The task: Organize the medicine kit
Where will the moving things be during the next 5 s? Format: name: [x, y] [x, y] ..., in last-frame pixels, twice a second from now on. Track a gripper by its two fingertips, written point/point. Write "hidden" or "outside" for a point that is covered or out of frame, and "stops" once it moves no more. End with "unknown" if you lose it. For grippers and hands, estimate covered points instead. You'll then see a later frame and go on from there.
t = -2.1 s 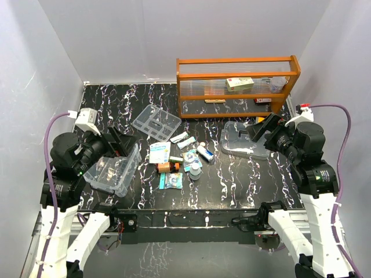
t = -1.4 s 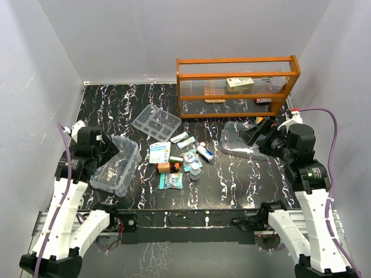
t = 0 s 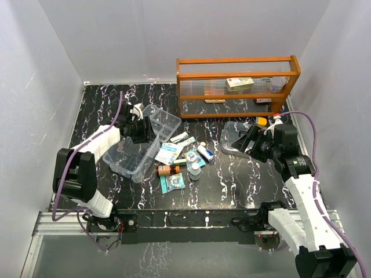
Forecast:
white bottle with green label: [195, 171] [195, 171] [195, 171] [195, 171] [194, 168] [189, 164] [179, 171] [175, 176] [171, 171] [158, 154] [146, 137]
robot's left gripper: [149, 141]/[156, 139] [145, 137]/[154, 136] [137, 131]/[150, 129] [134, 134]/[150, 131] [135, 135]/[152, 134] [154, 140]/[164, 144] [174, 160]/[177, 166] [178, 165]/[180, 171] [179, 171]/[180, 176] [179, 169]/[181, 173] [158, 146]/[166, 145]
robot's right gripper: [233, 144]/[246, 151] [225, 149]/[240, 153] [185, 171]/[202, 165] [189, 168]/[203, 164] [192, 166]/[199, 165] [191, 152]/[197, 151] [182, 161]/[186, 159] [179, 164]/[182, 162] [178, 165]/[181, 163] [177, 161]/[185, 156] [192, 133]/[206, 131]

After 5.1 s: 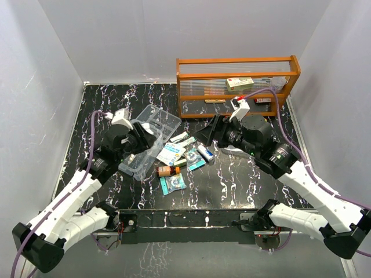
white bottle with green label: [143, 133] hidden hidden hidden [151, 143] [152, 144] [152, 145] hidden hidden hidden hidden
robot's left gripper: [147, 140]/[155, 137] [135, 143]/[141, 136] [142, 145]/[147, 138] [149, 147]/[153, 140] [150, 147]/[156, 136] [149, 143]/[156, 134] [139, 131]/[156, 124] [162, 136]/[176, 147] [169, 156]/[181, 169] [164, 164]/[175, 174] [165, 167]/[172, 177]
robot's right gripper: [194, 133]/[208, 133] [196, 137]/[210, 139] [199, 140]/[212, 142] [199, 141]/[212, 143] [199, 141]/[212, 142] [198, 143]/[211, 144] [194, 149]/[208, 152] [195, 153]/[208, 159] [204, 159]/[215, 169] [208, 160]/[219, 171] [209, 161]/[220, 171]

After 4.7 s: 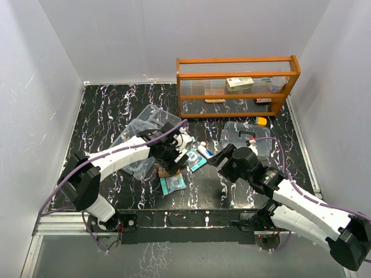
amber bottle with orange cap: [168, 171] [168, 171] [172, 168] [178, 156] [182, 144] [183, 143] [183, 143] [180, 146] [170, 143] [161, 145] [152, 147]
robot's left gripper: [164, 162]/[175, 174] [164, 168]/[171, 177] [165, 168]/[170, 174] [179, 153]/[186, 157] [179, 145]/[186, 143] [180, 146]/[186, 142] [179, 149]/[187, 142] [178, 152]/[185, 147] [168, 145]/[174, 140] [137, 137]/[143, 131] [133, 144]/[139, 138]
robot's right gripper: [209, 160]/[219, 170] [209, 161]/[219, 171] [209, 161]/[219, 170] [199, 156]/[209, 159] [183, 159]/[193, 157] [180, 156]/[188, 155] [180, 155]/[185, 154] [179, 159]/[184, 156] [181, 153]/[191, 150] [190, 144]/[201, 145] [192, 147]/[203, 148]

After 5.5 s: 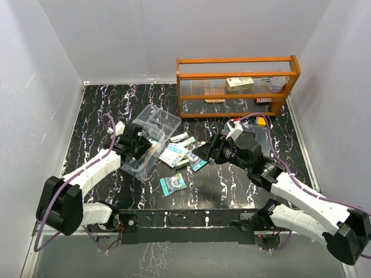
white and blue flat sachet: [173, 155] [175, 155] [175, 155] [175, 155] [175, 155] [175, 155] [175, 155] [174, 155] [173, 155] [179, 151] [188, 154]
robot's left gripper: [144, 150]/[149, 144] [146, 153]/[152, 147] [147, 153]/[156, 145] [148, 153]/[156, 147] [142, 134]/[154, 130] [127, 134]/[147, 133] [122, 138]/[142, 137] [125, 135]/[145, 133] [130, 136]/[149, 133] [148, 137]/[163, 138] [175, 146]/[190, 154]
robot's right gripper: [193, 150]/[204, 152] [194, 149]/[205, 151] [195, 149]/[206, 150] [195, 149]/[206, 150] [201, 151]/[214, 155] [191, 149]/[203, 152] [183, 148]/[193, 150] [182, 150]/[189, 151] [181, 148]/[184, 149] [185, 142]/[186, 142] [197, 149]/[198, 150]

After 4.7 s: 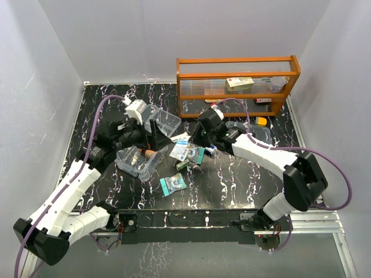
white and blue flat sachet: [181, 149] [191, 156] [189, 162] [191, 168] [192, 167] [187, 154] [153, 140] [145, 145] [143, 154] [141, 162] [139, 162]
robot's left gripper: [157, 137]/[171, 140] [183, 151]/[196, 159] [186, 158]/[197, 166] [187, 164]/[194, 178] [189, 169]/[191, 174] [183, 156]/[184, 158] [152, 133]/[153, 134] [142, 153]/[145, 154] [141, 158]/[143, 159] [139, 160]/[149, 163] [136, 159]/[148, 164]
robot's right gripper: [189, 140]/[191, 141] [200, 154]/[202, 155] [197, 161]/[198, 162] [198, 169]/[199, 170] [197, 167]/[198, 168] [198, 151]/[208, 167] [206, 132]/[214, 145] [200, 135]/[209, 147] stops

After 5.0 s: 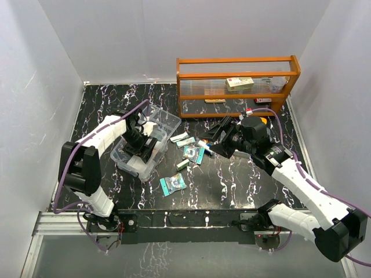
clear packet with teal header: [194, 154] [194, 154] [194, 154] [194, 154] [194, 154] [194, 154] [193, 154] [191, 153] [189, 138] [181, 131] [173, 124]
robot's left gripper: [136, 159]/[148, 164] [134, 157]/[148, 164] [133, 157]/[148, 163] [132, 153]/[148, 160] [132, 128]/[148, 133] [118, 124]/[139, 128] [136, 135]/[153, 137] [138, 136]/[154, 137] [150, 136]/[162, 137] [160, 140]/[167, 136] [171, 134]/[168, 130]
robot's right gripper: [201, 135]/[210, 147] [201, 136]/[210, 147] [201, 136]/[210, 147] [201, 134]/[210, 145] [202, 137]/[215, 145] [203, 151]/[214, 154] [197, 153]/[204, 155] [198, 150]/[199, 150] [192, 134]/[193, 134] [184, 139]/[185, 138] [174, 119]/[174, 119]

